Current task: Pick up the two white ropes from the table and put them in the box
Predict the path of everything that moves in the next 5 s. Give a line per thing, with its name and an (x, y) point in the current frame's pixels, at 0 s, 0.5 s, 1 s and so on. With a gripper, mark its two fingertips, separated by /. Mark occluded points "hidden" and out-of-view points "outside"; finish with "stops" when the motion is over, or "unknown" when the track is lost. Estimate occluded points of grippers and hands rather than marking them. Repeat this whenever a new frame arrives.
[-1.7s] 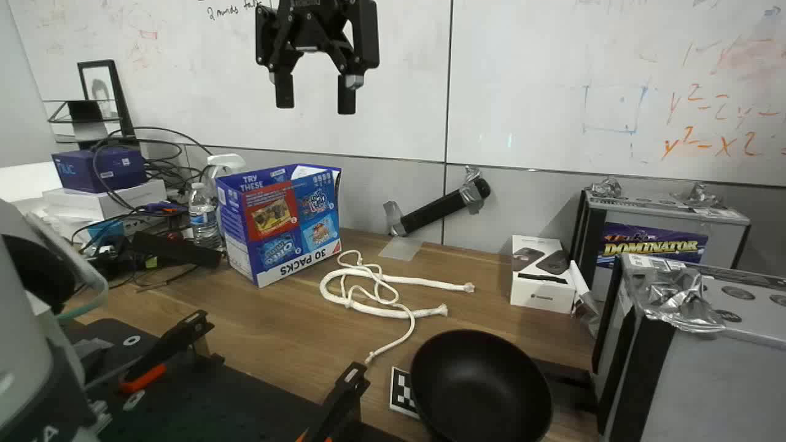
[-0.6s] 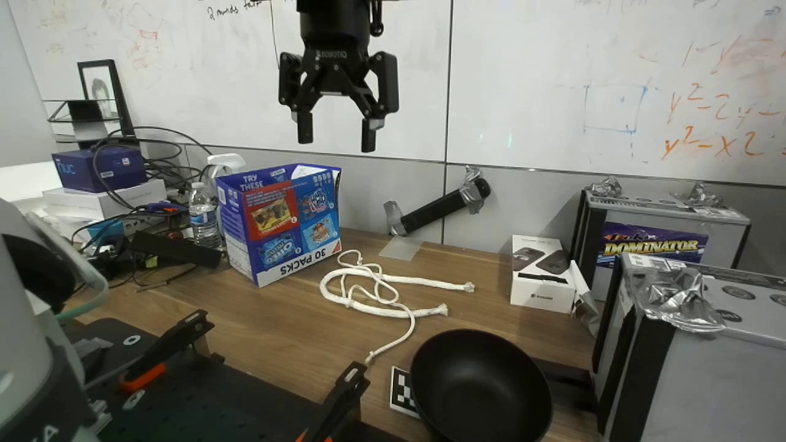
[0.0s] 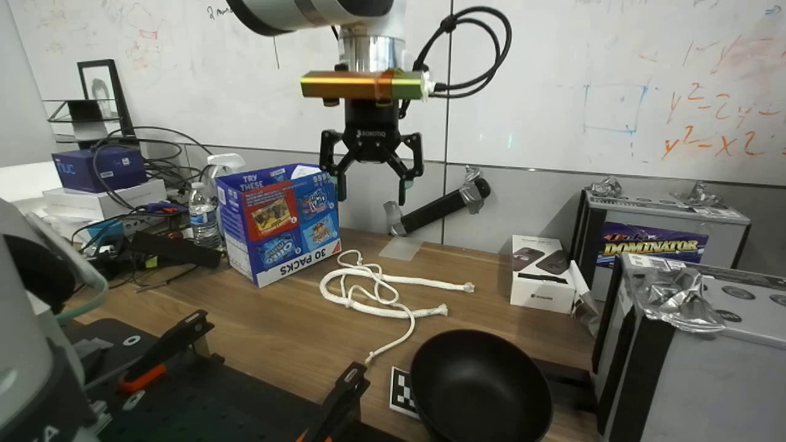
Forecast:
gripper: (400, 204)/(345, 201) (411, 229)/(364, 229) (409, 242)/(365, 243) (394, 261)/(353, 262) (394, 281)/(354, 282) (400, 286)/(361, 287) (401, 289)/(361, 290) (401, 290)/(362, 292) (400, 290)/(364, 292) (391, 290)/(376, 291) (385, 290)/(382, 290)

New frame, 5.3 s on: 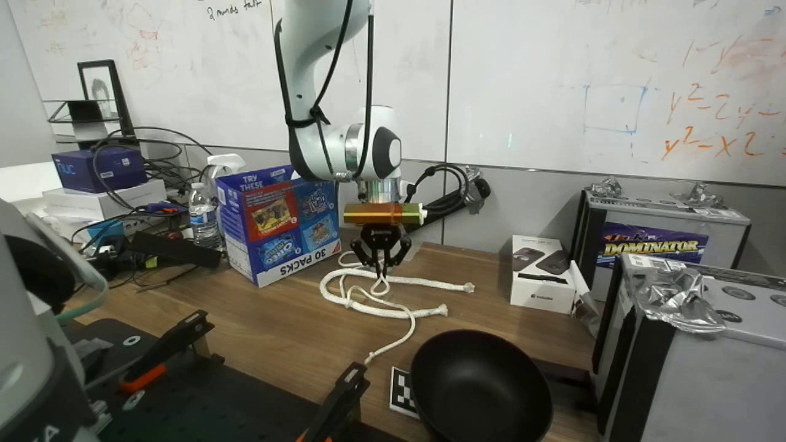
thin white rope: (377, 292) (372, 273) (360, 222) (356, 175) (323, 145) (309, 161) (304, 174) (301, 188) (304, 200) (310, 208) (315, 217)
gripper: (383, 282)/(380, 282) (382, 212)/(379, 212) (377, 125)/(374, 125) (357, 46)/(353, 47) (316, 24)/(313, 24) (281, 52)/(277, 52) (253, 82)/(249, 82) (239, 122)/(236, 121) (241, 152)/(238, 151) (245, 162)/(242, 161) (255, 165)/(238, 158)

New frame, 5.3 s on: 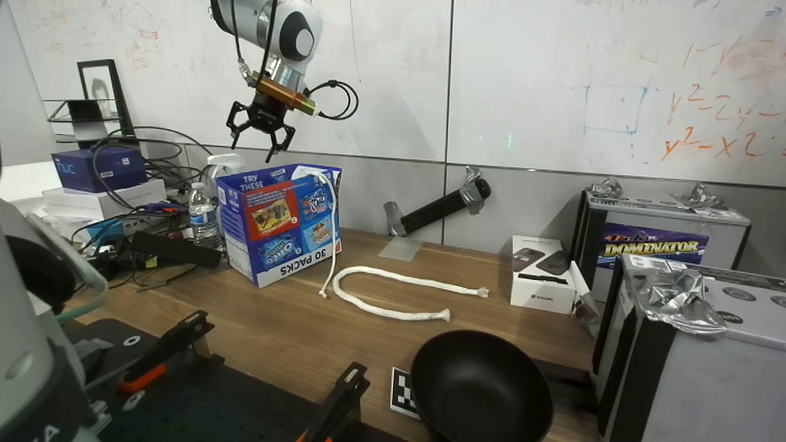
gripper: (266, 163)/(235, 151) (298, 148)/(260, 135) (312, 161)/(271, 151) (314, 195)/(273, 189) (329, 218)/(286, 215) (343, 245)/(302, 243) (340, 257)/(301, 257) (338, 267)/(299, 269) (341, 276)/(303, 277) (348, 281)/(311, 283) (353, 284)/(316, 285)

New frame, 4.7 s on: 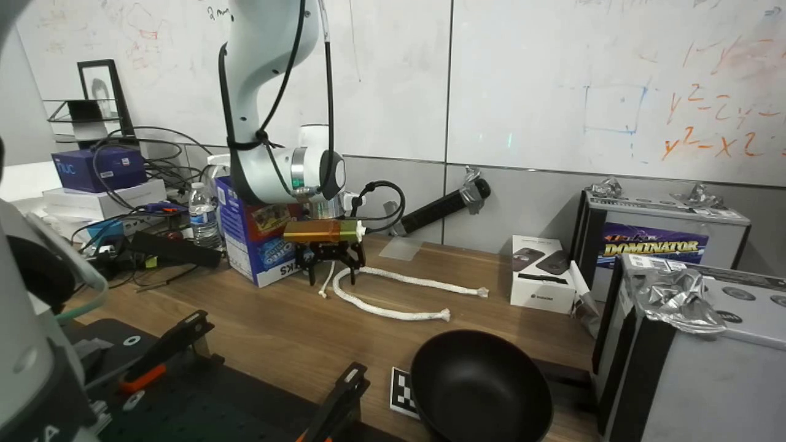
thin white rope: (323, 227) (323, 227) (323, 227) (326, 228) (329, 227) (330, 208) (331, 184) (325, 164) (315, 144) (305, 125) (300, 120)
thick white rope: (400, 293) (400, 293) (400, 293) (400, 292) (399, 289) (379, 256) (352, 211) (335, 173) (321, 137) (308, 104) (297, 93)
gripper: (351, 283)/(314, 284) (353, 283)/(316, 285) (350, 284)/(320, 285) (341, 284)/(333, 284) (340, 282)/(336, 282) (342, 244)/(337, 244) (341, 171)/(336, 172) (328, 109)/(323, 110) (313, 68)/(309, 69) (305, 49)/(301, 51) (285, 27)/(281, 29)

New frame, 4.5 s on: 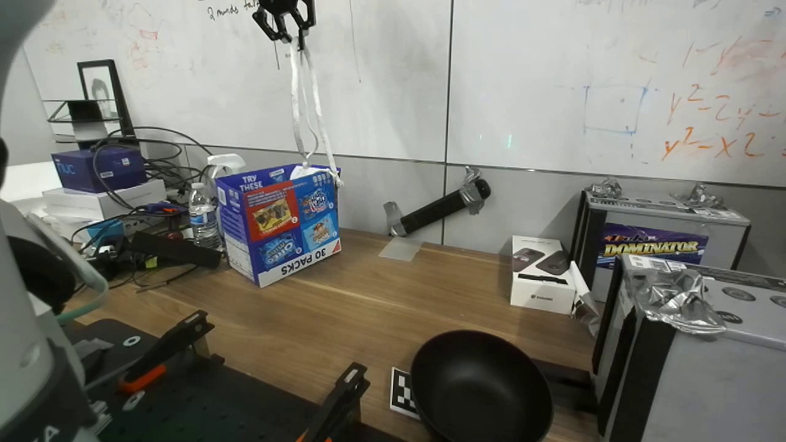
thin white rope: (306, 125) (300, 121) (294, 116) (288, 127) (286, 136) (291, 163) hidden hidden hidden hidden hidden
thick white rope: (308, 104) (297, 94) (286, 84) (279, 99) (278, 114) (280, 161) hidden hidden hidden hidden hidden
gripper: (306, 51)/(301, 53) (286, 28)/(282, 29) (284, 25)/(280, 27) (283, 46)/(279, 48) (282, 62)/(278, 63) (287, 70)/(272, 72) (298, 70)/(263, 75) (310, 87)/(273, 93) (325, 123)/(289, 126) (343, 158)/(307, 160) (354, 176)/(319, 176)

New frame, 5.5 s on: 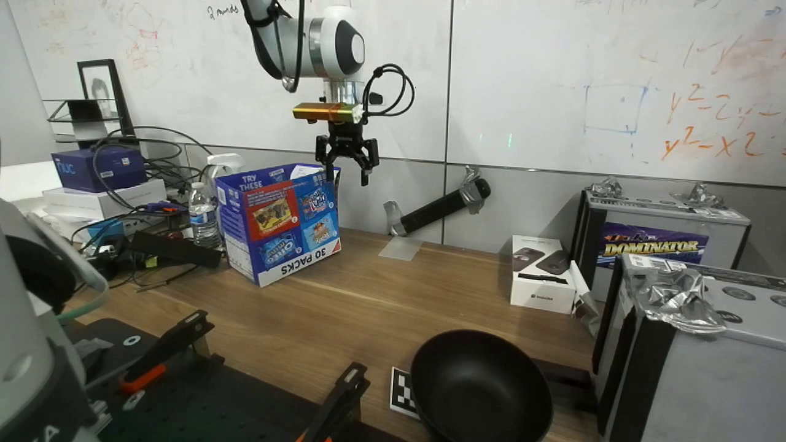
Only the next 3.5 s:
gripper: (364, 185)/(332, 182) (366, 190)/(335, 184) (362, 185)/(332, 178) (352, 182)/(322, 171) (362, 179)/(326, 175) (357, 137)/(314, 140) (340, 84)/(288, 94) (314, 31)/(255, 45)

